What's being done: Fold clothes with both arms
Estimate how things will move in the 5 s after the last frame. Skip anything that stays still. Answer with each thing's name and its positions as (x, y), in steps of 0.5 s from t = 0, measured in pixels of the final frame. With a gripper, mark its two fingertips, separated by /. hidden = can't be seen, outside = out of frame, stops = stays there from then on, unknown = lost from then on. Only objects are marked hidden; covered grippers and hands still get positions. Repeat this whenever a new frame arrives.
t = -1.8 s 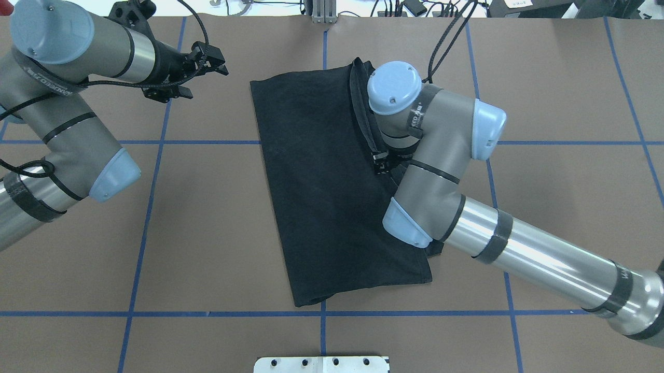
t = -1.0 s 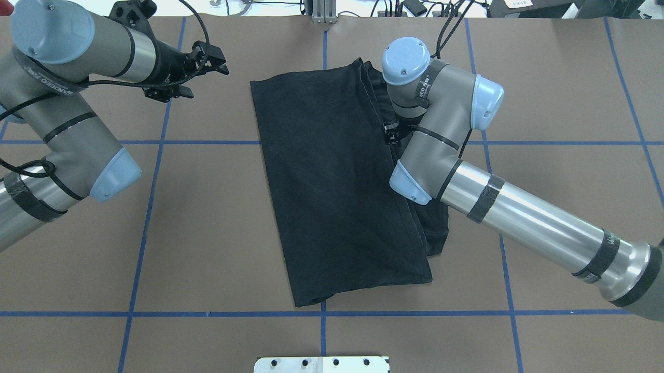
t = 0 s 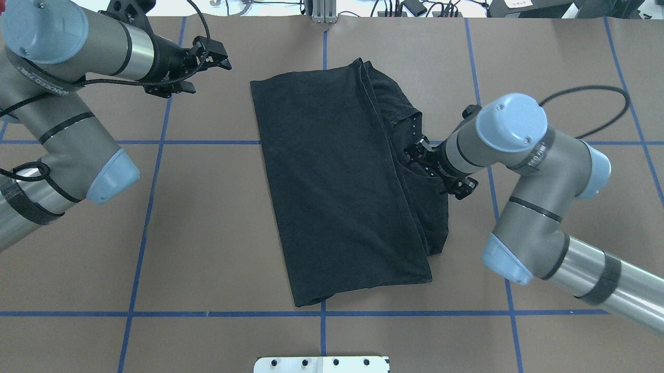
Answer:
black T-shirt: (348, 180) (348, 180) (348, 180) (348, 180) (348, 180) (348, 180) (348, 180) (348, 180) (348, 185) (348, 189) (350, 196)
robot's left gripper: (195, 88)/(228, 66) (197, 83)/(230, 61) (199, 83)/(232, 61) (198, 84)/(232, 63) (199, 85)/(233, 64) (200, 85)/(233, 64) (200, 86)/(233, 64) (194, 89)/(227, 68) (189, 92)/(223, 71) (192, 94)/(226, 71) (205, 131)/(238, 107)
robot's right gripper: (410, 164)/(441, 189) (423, 195)/(447, 227) (418, 230)/(444, 261) (413, 246)/(440, 276) (415, 240)/(440, 268) (415, 242)/(439, 267) (417, 241)/(439, 266) (423, 248)/(432, 257) (427, 247)/(428, 248) (425, 256)/(426, 257) (421, 280)/(422, 281)

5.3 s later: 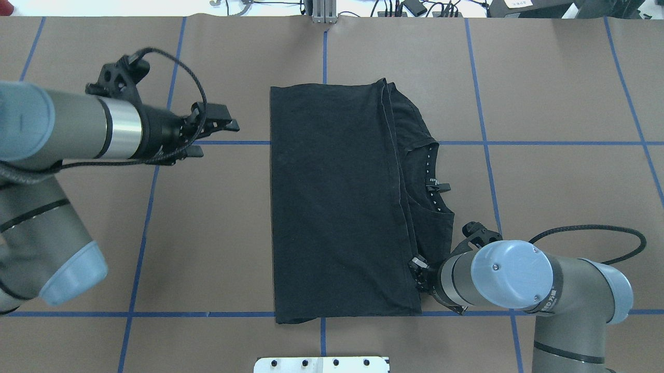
robot's left gripper: (202, 186)/(234, 162) (225, 264)/(257, 238) (236, 301)/(269, 277) (250, 310)/(278, 290) (260, 315)/(284, 297) (263, 326)/(285, 309) (264, 329)/(285, 313) (266, 327)/(282, 315) (273, 322)/(277, 319) (275, 319)/(275, 319) (260, 322)/(260, 321)

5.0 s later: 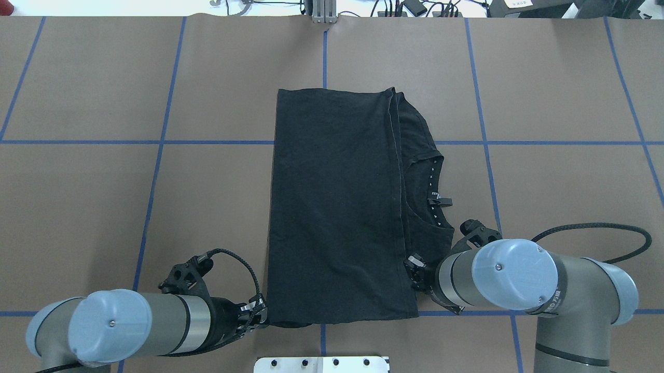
black T-shirt: (353, 207) (351, 203) (351, 180) (352, 161) (352, 152) stops
robot's left gripper: (260, 322)/(260, 321) (262, 276)/(263, 276) (267, 169)/(267, 169) (264, 115)/(264, 115) (263, 91)/(263, 90) (257, 75)/(266, 67) (240, 67)/(267, 43) (191, 69)/(225, 59) (86, 68)/(121, 77) outside outside
robot's right gripper: (418, 283)/(419, 284) (423, 265)/(424, 266) (416, 205)/(417, 206) (410, 148)/(411, 149) (411, 123)/(412, 124) (398, 99)/(407, 107) (386, 75)/(413, 100) (422, 84)/(456, 100) (513, 98)/(551, 98) (611, 116)/(649, 110) outside

